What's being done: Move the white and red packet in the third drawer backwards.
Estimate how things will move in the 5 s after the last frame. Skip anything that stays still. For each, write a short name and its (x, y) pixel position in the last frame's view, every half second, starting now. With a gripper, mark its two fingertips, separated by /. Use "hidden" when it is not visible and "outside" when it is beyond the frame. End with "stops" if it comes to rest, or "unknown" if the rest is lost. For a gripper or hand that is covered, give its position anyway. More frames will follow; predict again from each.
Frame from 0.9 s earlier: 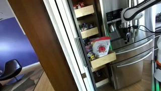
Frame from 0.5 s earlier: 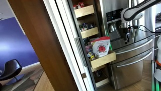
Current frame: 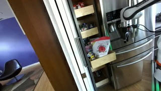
white and red packet: (101, 48) (101, 48) (101, 48) (101, 48) (101, 48) (101, 48) (101, 48) (101, 47) (100, 45) (98, 41) (97, 37)
gripper: (127, 42)/(125, 43) (114, 32)/(114, 35) (105, 32)/(106, 34) (103, 34)/(104, 36) (101, 35)/(102, 37) (99, 38)/(101, 39) (99, 42)/(100, 43) (99, 42)/(100, 42) (99, 39)/(99, 39) (96, 34)/(96, 34) (95, 29)/(95, 29)

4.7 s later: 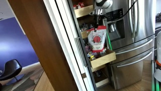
white and red packet: (97, 39) (96, 35) (96, 31) (96, 34) (96, 37) (96, 39) (96, 40) (95, 41) (96, 42) stops
light wooden drawer: (100, 55) (100, 55) (100, 55) (100, 55) (100, 55) (100, 55) (99, 54) (98, 54) (97, 52) (96, 51) (96, 51)
gripper: (95, 32)/(95, 32) (95, 27)/(95, 27) (94, 25)/(94, 25) (94, 27)/(94, 27) (94, 31)/(94, 31) (94, 34)/(94, 34) (93, 34)/(93, 34) (92, 34)/(92, 35) (93, 36)/(93, 36) (91, 33)/(93, 35) (98, 32)/(101, 34)

